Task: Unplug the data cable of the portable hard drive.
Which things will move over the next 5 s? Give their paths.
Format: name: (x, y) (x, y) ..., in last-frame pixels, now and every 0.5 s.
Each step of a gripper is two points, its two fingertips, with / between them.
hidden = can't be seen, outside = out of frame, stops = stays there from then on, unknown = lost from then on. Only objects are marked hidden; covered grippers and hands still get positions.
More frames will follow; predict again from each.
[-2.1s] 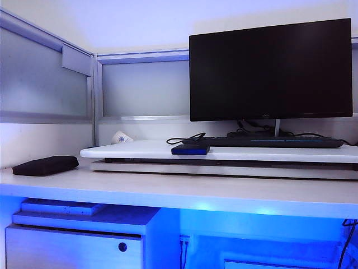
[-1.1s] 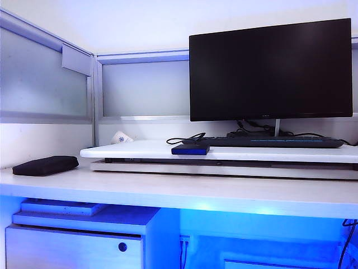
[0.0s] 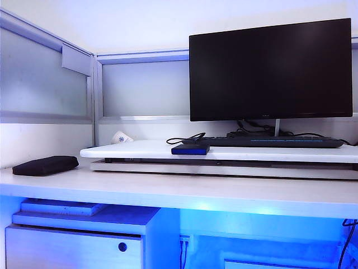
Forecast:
robot's left gripper: outside outside outside outside (108, 65)/(115, 10) (146, 100)/(153, 57) (157, 139)/(165, 100) (172, 150)/(179, 113) (185, 159)/(192, 123) (187, 163)/(194, 128) (189, 162)/(196, 130)
robot's right gripper: outside outside outside outside outside outside (297, 0)/(326, 23) (271, 23)/(299, 42) (269, 30)/(296, 47) (268, 32)/(296, 49) (266, 38)/(293, 54)

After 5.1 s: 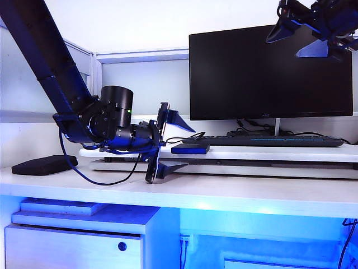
black portable hard drive: (191, 149) (192, 145) (198, 135) (208, 111) (211, 92) (217, 82) (220, 77) (219, 73) (219, 71) (216, 70) (213, 70)
black USB data cable: (187, 138) (188, 138) (194, 136) (206, 128) (217, 120) (226, 113) (228, 110) (227, 107) (229, 105) (229, 103) (226, 103)
robot's left gripper: (189, 163)/(196, 131) (190, 147)/(191, 144) (196, 136)/(197, 132) (203, 114)/(203, 110) (205, 96)/(205, 92) (212, 88)/(211, 84) (213, 83)/(212, 80) (212, 78)/(212, 74) stops
robot's right gripper: (266, 38)/(293, 54) (266, 39)/(293, 55) (264, 37)/(291, 53) (252, 36)/(275, 54) (240, 45)/(260, 66) (218, 39)/(236, 61) (218, 43)/(234, 63) (223, 52)/(231, 62) (224, 52)/(231, 60) (225, 52)/(227, 55) (227, 52)/(230, 54)

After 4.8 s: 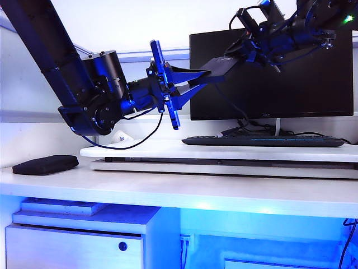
black portable hard drive: (215, 70) (212, 69) (212, 69) (225, 76) (225, 77) (223, 76) (213, 76) (211, 76) stops
black USB data cable: (228, 103) (224, 103) (223, 103) (232, 110) (251, 114) (233, 113) (220, 111) (225, 111) (223, 111) stops
robot's left gripper: (212, 78)/(211, 74) (212, 76)/(211, 72) (212, 77)/(211, 72) (215, 79)/(214, 75) (217, 83)/(216, 79) (214, 82)/(214, 78) (204, 82)/(204, 78) stops
robot's right gripper: (225, 53)/(228, 55) (230, 50)/(232, 53) (230, 52)/(232, 55) (249, 47)/(250, 48) (271, 46)/(271, 46) (256, 46)/(262, 52) (240, 41)/(256, 66) (217, 33)/(232, 60) (207, 38)/(220, 62) (209, 43)/(219, 62) (206, 50)/(214, 65)

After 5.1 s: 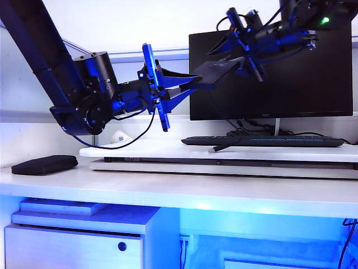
black portable hard drive: (210, 75) (205, 76) (204, 76) (202, 75) (201, 75) (201, 74) (200, 75) (199, 77) (195, 77) (194, 75) (197, 72)
black USB data cable: (222, 109) (215, 109) (216, 109) (214, 107) (214, 106) (213, 105) (212, 106) (209, 109) (207, 110) (211, 108) (215, 103)
robot's left gripper: (201, 81)/(201, 77) (197, 82)/(196, 78) (196, 82)/(196, 78) (195, 82)/(195, 78) (195, 81)/(195, 78) (194, 81)/(193, 77) (194, 81)/(193, 77) (193, 82)/(193, 78) (187, 83)/(186, 79) (190, 81)/(189, 77) (193, 79)/(193, 75)
robot's right gripper: (208, 51)/(216, 64) (215, 52)/(220, 61) (213, 52)/(217, 59) (210, 51)/(213, 58) (207, 50)/(211, 58) (207, 52)/(208, 54) (202, 48)/(208, 58) (201, 52)/(207, 62) (204, 59)/(209, 69) (206, 57)/(209, 65) (206, 55)/(207, 57)

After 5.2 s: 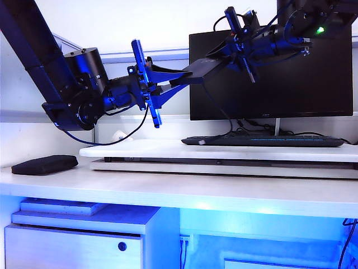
black portable hard drive: (197, 71) (202, 72) (202, 74) (203, 78) (172, 103) (147, 120) (140, 123) (144, 135) (144, 141) (143, 143) (143, 145)
black USB data cable: (217, 101) (236, 97) (287, 81) (291, 94) (303, 110) (301, 126) (297, 140) stops
robot's left gripper: (193, 79)/(193, 75) (198, 78)/(198, 74) (200, 80)/(199, 76) (196, 80)/(196, 76) (167, 107)/(167, 103) (144, 123)/(145, 120) (139, 128)/(141, 125) (138, 135)/(148, 115) (137, 140)/(153, 119) (116, 144)/(137, 132) (112, 82)/(133, 72)
robot's right gripper: (207, 54)/(208, 56) (223, 57)/(224, 59) (269, 37)/(271, 39) (281, 41)/(282, 43) (288, 63)/(289, 65) (285, 63)/(304, 82) (270, 77)/(290, 101) (260, 77)/(279, 100) (259, 78)/(279, 101) (259, 79)/(279, 101) (261, 62)/(283, 82)

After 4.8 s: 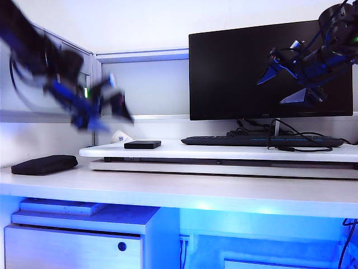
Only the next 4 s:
robot's left gripper: (113, 131)/(134, 123) (105, 7)/outside outside outside outside outside outside outside outside
robot's right gripper: (257, 81)/(279, 101) outside/(295, 19) outside outside outside outside outside outside outside

